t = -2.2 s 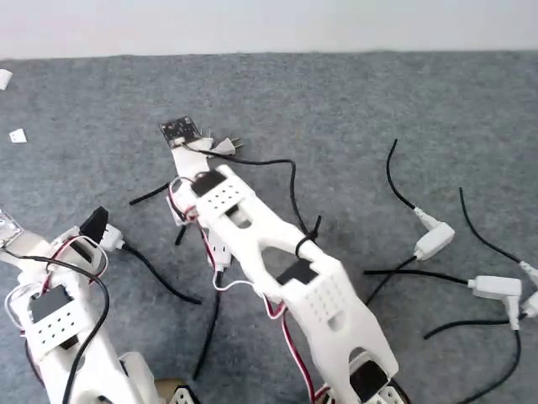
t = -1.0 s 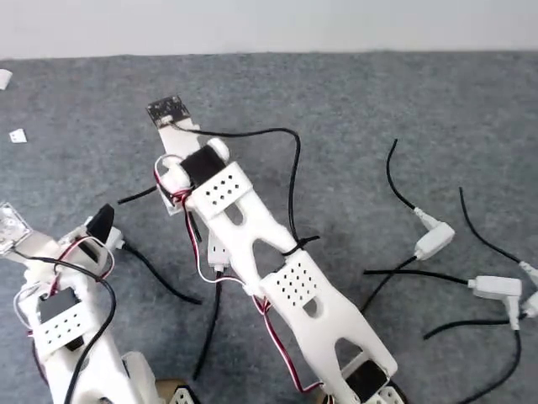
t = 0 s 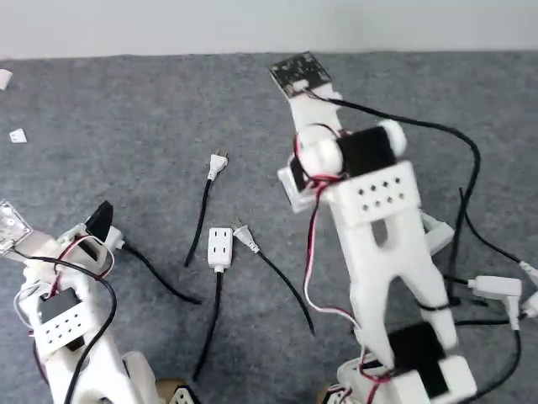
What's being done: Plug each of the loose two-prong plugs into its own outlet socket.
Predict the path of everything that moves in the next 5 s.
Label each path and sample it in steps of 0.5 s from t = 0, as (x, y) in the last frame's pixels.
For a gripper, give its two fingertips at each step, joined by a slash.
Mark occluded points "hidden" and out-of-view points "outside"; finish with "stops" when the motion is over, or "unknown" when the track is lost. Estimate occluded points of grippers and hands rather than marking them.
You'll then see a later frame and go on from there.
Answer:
white two-prong plug with black cord: (274, 271) (274, 271) (274, 271) (274, 271) (274, 271) (274, 271) (278, 270) (295, 267) (301, 279) stops
right gripper: (326, 236)/(318, 198) (306, 265)/(301, 229) (286, 295)/(284, 261) (304, 310)/(307, 281) (297, 309)/(302, 289) (297, 308)/(302, 296) (309, 306)/(314, 298) (344, 290)/(349, 282) (348, 282)/(353, 267) (340, 294)/(348, 272) (343, 317)/(352, 299)

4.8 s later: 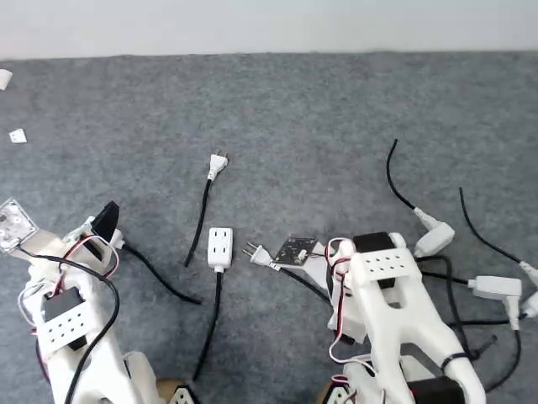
white two-prong plug with black cord: (301, 284) (308, 277) (316, 270) (323, 263) (331, 242) (338, 221) (343, 214) (342, 229) (333, 234) (313, 227) (292, 220)
right gripper: (340, 324)/(350, 305) (347, 307)/(356, 291) (355, 290)/(363, 278) (363, 273)/(370, 264) (367, 249)/(373, 241) (371, 225)/(377, 218) (369, 215)/(375, 208) (360, 225)/(366, 219) (348, 229)/(354, 222) (332, 222)/(338, 215) (316, 215)/(321, 207)

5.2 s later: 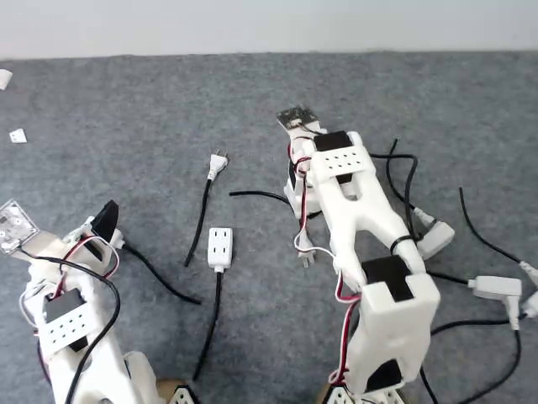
white two-prong plug with black cord: (284, 217) (290, 213) (293, 210) (295, 212) (294, 216) (291, 216) (293, 217) (300, 220) (301, 220) stops
right gripper: (310, 212)/(314, 204) (307, 221)/(314, 207) (307, 224)/(314, 209) (313, 227)/(320, 212) (323, 235)/(331, 215) (325, 239)/(333, 218) (323, 247)/(333, 227) (328, 245)/(338, 228) (330, 244)/(340, 228) (332, 243)/(342, 228) (332, 240)/(342, 226)

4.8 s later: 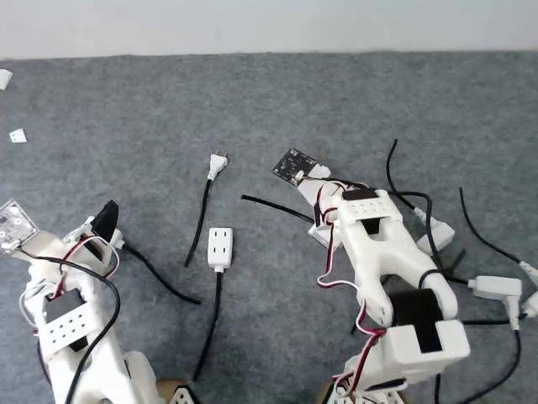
white two-prong plug with black cord: (303, 218) (301, 215) (300, 203) (237, 200) (187, 205) (198, 228) (215, 223) (214, 221) (213, 219) (212, 216) (213, 223)
left gripper: (113, 200)/(89, 221) (113, 200)/(89, 221) (134, 214)/(90, 238) (180, 252)/(111, 249) (200, 299)/(134, 261) (197, 306)/(139, 268) (209, 300)/(147, 271) (202, 279)/(136, 262) (194, 257)/(125, 254) (187, 235)/(113, 245) (185, 234)/(111, 245)
right gripper: (333, 242)/(343, 227) (331, 237)/(342, 224) (330, 231)/(340, 219) (282, 243)/(293, 231) (233, 252)/(245, 242) (220, 258)/(232, 247) (226, 257)/(239, 247) stops

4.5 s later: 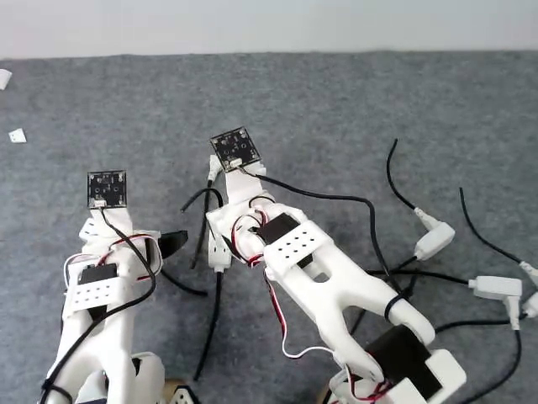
white two-prong plug with black cord: (212, 216) (213, 223) (215, 229) (208, 232) (198, 234) (217, 226) (329, 217) (450, 215) (419, 215) stops
white outlet socket with black cord: (216, 284) (217, 287) (218, 289) (218, 290) (219, 290) (248, 285) (343, 280) (447, 278) (451, 281) stops
left gripper: (187, 235)/(113, 245) (185, 234)/(111, 245) (182, 234)/(109, 246) (182, 233)/(107, 246) (182, 233)/(107, 246) (181, 231)/(106, 245) (180, 230)/(106, 244) (179, 230)/(105, 244) (166, 228)/(99, 244) (139, 227)/(92, 243) (138, 232)/(99, 244)
right gripper: (226, 251)/(240, 243) (227, 254)/(241, 246) (228, 257)/(243, 250) (222, 259)/(236, 252) (214, 259)/(228, 250) (238, 247)/(251, 239) (345, 238)/(359, 235) (465, 237)/(483, 240) (452, 239)/(477, 243) (404, 238)/(423, 237) (386, 247)/(403, 246)

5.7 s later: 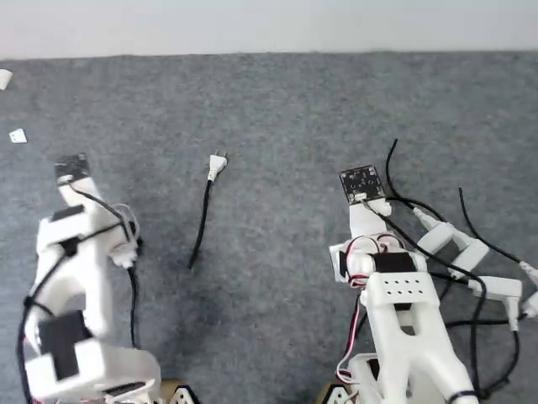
white outlet socket with black cord: (126, 264) (195, 278) (225, 292) stops
left gripper: (137, 240)/(109, 245) (210, 240)/(183, 242) (251, 248)/(214, 251) (275, 232)/(201, 242) (198, 232)/(153, 242) (120, 231)/(105, 242) (116, 240)/(104, 246) stops
right gripper: (360, 261)/(374, 258) (360, 260)/(374, 258) (360, 260)/(374, 258) (346, 253)/(361, 250) (280, 220)/(297, 213) (214, 187)/(233, 175) (203, 170)/(224, 162) (206, 172)/(223, 167) (205, 174)/(222, 168) (203, 178)/(220, 171) (206, 183)/(222, 175)

